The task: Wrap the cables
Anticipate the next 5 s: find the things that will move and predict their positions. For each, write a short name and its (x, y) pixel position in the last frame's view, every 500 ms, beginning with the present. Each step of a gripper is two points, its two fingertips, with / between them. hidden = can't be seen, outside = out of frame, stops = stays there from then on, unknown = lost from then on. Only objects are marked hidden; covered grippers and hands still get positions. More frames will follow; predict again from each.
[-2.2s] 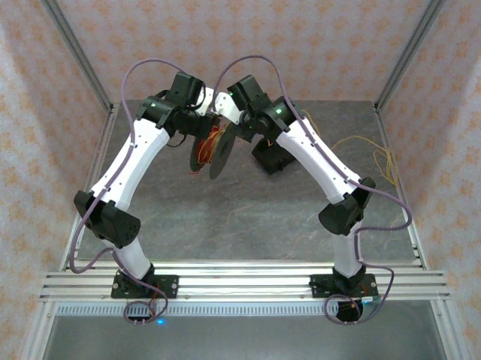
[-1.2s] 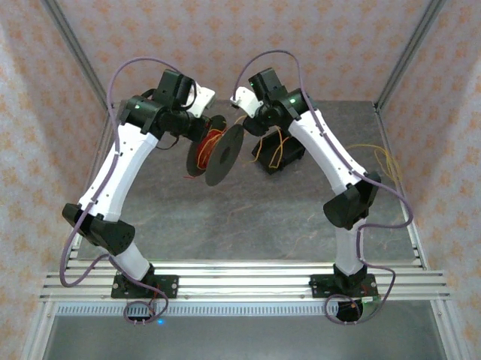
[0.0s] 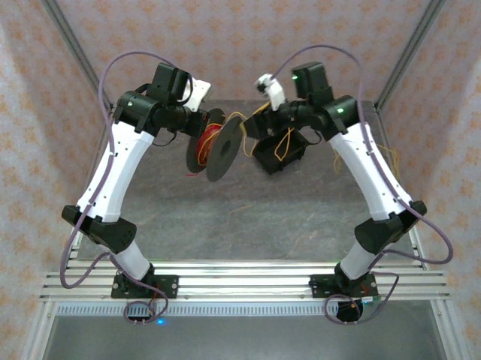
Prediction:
gray spool with red wire: (215, 146) (215, 146) (216, 145) (219, 142) (215, 119) (205, 79) (202, 77) (215, 125) (213, 166) (206, 180) (205, 182)
yellow cable: (283, 144) (280, 138) (279, 138) (291, 136) (316, 129) (315, 122) (305, 125) (294, 138) (286, 152) (282, 157) (280, 158)
robot's left gripper: (203, 123)/(204, 123) (203, 123)/(203, 123) (204, 123)/(204, 123) (205, 120)/(205, 120) (191, 103)/(191, 103) (162, 59)/(162, 59) (160, 64)/(160, 64) (192, 110)/(192, 110) (199, 148)/(199, 148) (195, 160)/(196, 160) (192, 156)/(205, 158)
robot's right gripper: (242, 127)/(254, 117) (285, 104)/(297, 105) (277, 119)/(285, 122) (293, 111)/(293, 112) (324, 116)/(324, 116) (332, 119)/(332, 119) (326, 126)/(327, 126) (304, 136)/(304, 136) (288, 113)/(288, 113) (277, 119)/(277, 119) (275, 118)/(275, 118)

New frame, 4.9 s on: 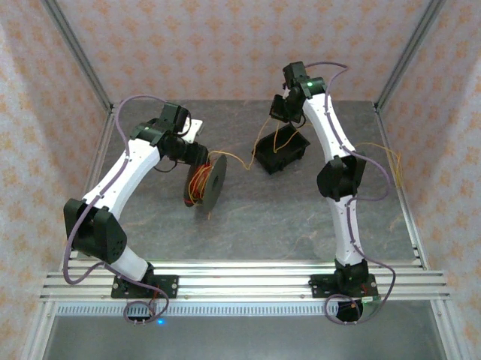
gray spool with red wire: (205, 182) (205, 182) (205, 182) (205, 182) (205, 182) (202, 180) (195, 163) (187, 137) (180, 112) (182, 107) (190, 115)
yellow cable: (280, 158) (280, 158) (279, 158) (278, 158) (278, 157) (279, 154) (278, 148) (275, 142) (272, 136) (275, 136) (280, 141)
robot's left gripper: (193, 156)/(204, 158) (186, 153)/(209, 158) (184, 155)/(206, 160) (190, 161)/(205, 164) (193, 160)/(202, 162) (196, 161)/(196, 161) (189, 144)/(189, 144) (179, 134)/(179, 134) (155, 101)/(155, 101) (138, 98)/(139, 98) (159, 98)/(159, 98)
robot's right gripper: (275, 118)/(275, 118) (275, 118)/(275, 118) (274, 118)/(274, 118) (273, 117)/(273, 117) (272, 118)/(273, 118) (273, 119)/(273, 119) (300, 107)/(301, 107) (298, 120)/(298, 120) (280, 124)/(280, 124) (248, 135)/(249, 135) (213, 142)/(213, 142)

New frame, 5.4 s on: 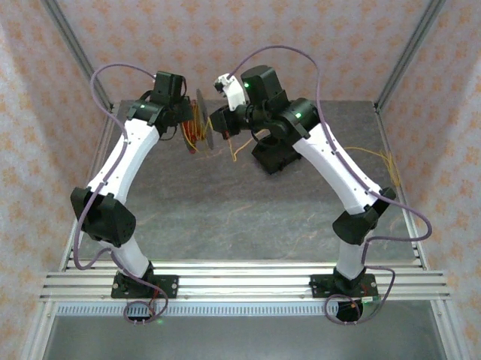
gray spool with red wire: (197, 121) (207, 142) (210, 150) (207, 145) (204, 137) (201, 136) (196, 130) (194, 130) (189, 132) stops
yellow cable: (284, 144) (291, 145) (289, 145) (285, 145) (280, 145) (274, 142) (270, 139) (272, 142) (271, 147) stops
robot's left gripper: (178, 109)/(179, 109) (197, 128)/(197, 128) (202, 134)/(203, 134) (192, 125)/(192, 125) (186, 120)/(186, 120) (182, 116)/(183, 116) (175, 108)/(176, 108) (173, 110)/(173, 110) (167, 114)/(168, 114) stops
robot's right gripper: (210, 121)/(210, 121) (226, 108)/(226, 108) (242, 109)/(242, 109) (239, 134)/(239, 134) (234, 125)/(242, 125) (236, 106)/(256, 104) (256, 152)/(271, 137) (264, 152)/(272, 132) (264, 147)/(270, 125) (278, 128)/(285, 111) (280, 134)/(284, 124)

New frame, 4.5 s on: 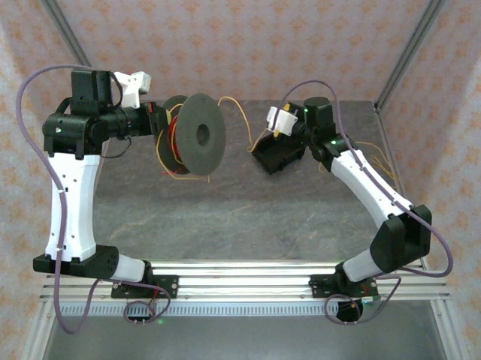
gray spool with red wire: (190, 135) (190, 135) (172, 112) (155, 88) (137, 68) (133, 61) (166, 75) (176, 96) (178, 96) (188, 107) (204, 124)
yellow cable: (268, 145) (269, 146) (258, 141) (246, 136) (235, 131) (229, 137) (242, 159) (253, 173) (234, 182) (232, 191) (242, 184)
robot's left gripper: (167, 117)/(168, 117) (168, 117)/(168, 117) (150, 99)/(150, 98) (112, 72)/(112, 72) (101, 70)/(101, 70) (99, 64)/(99, 64) (144, 70)/(144, 69) (158, 86)/(158, 86) (157, 84)/(157, 84) (167, 94)/(168, 94) (188, 103)/(188, 103)
robot's right gripper: (277, 128)/(285, 110) (280, 134)/(284, 124) (280, 131)/(280, 131) (263, 152)/(263, 151) (274, 159)/(275, 158) (270, 160)/(270, 159) (242, 167)/(242, 166) (232, 153)/(233, 152) (224, 181)/(224, 180) (210, 178)/(210, 177) (224, 115)/(224, 114)

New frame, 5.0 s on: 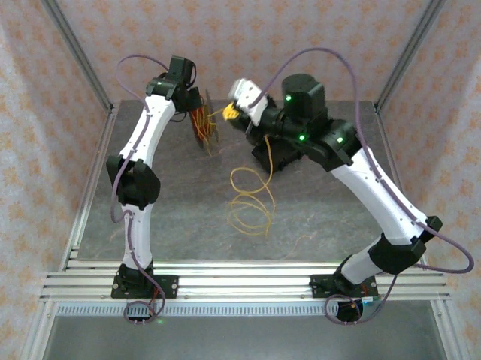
gray spool with red wire: (204, 124) (218, 125) (221, 126) (218, 142) (214, 147) (210, 148) (210, 151) (204, 142) (198, 130) (191, 118) (178, 95)
yellow cable: (242, 184) (260, 148) (229, 166) (246, 150) (233, 166) (214, 191) (245, 152) (254, 144) (257, 143) (259, 142) (244, 165)
robot's left gripper: (188, 104)/(189, 104) (208, 107)/(209, 107) (211, 105)/(212, 106) (208, 125)/(208, 125) (206, 118)/(206, 118) (203, 129)/(204, 129) (202, 131)/(203, 131) (204, 132)/(205, 132) (199, 130)/(199, 131) (167, 98)/(167, 98) (148, 76)/(148, 76)
robot's right gripper: (225, 114)/(225, 113) (278, 62)/(279, 61) (235, 80)/(235, 79) (255, 61)/(256, 60) (243, 67)/(243, 67) (194, 102)/(194, 101) (262, 55)/(263, 55) (295, 47)/(296, 47) (302, 76)/(303, 76) (302, 80)/(303, 80) (278, 116)/(278, 115)

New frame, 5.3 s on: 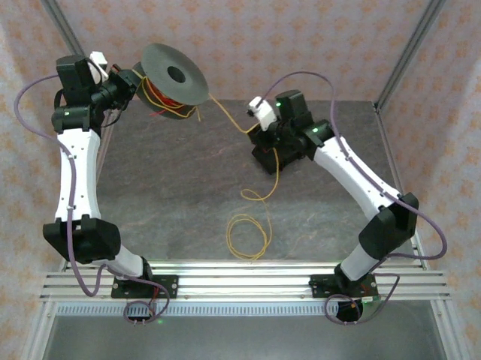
gray spool with red wire: (170, 82) (179, 98) (199, 114) (217, 132) (220, 134) (215, 131) (210, 129) (203, 130) stops
yellow cable: (235, 178) (231, 191) (236, 196) (245, 193) (252, 183) (258, 172) (263, 160) (246, 182) (242, 188) stops
robot's left gripper: (138, 77)/(138, 77) (149, 94)/(149, 94) (182, 98)/(182, 98) (204, 110)/(204, 110) (212, 117)/(213, 117) (207, 116)/(208, 116) (202, 107)/(202, 107) (192, 108)/(193, 108) stops
robot's right gripper: (249, 134)/(250, 133) (216, 147)/(216, 146) (207, 136)/(208, 136) (228, 109)/(229, 108) (241, 112)/(242, 112) (240, 110)/(244, 106) (237, 99)/(255, 90) (248, 117)/(269, 110) (245, 165)/(259, 160) (242, 198)/(256, 187) (247, 196)/(261, 183)

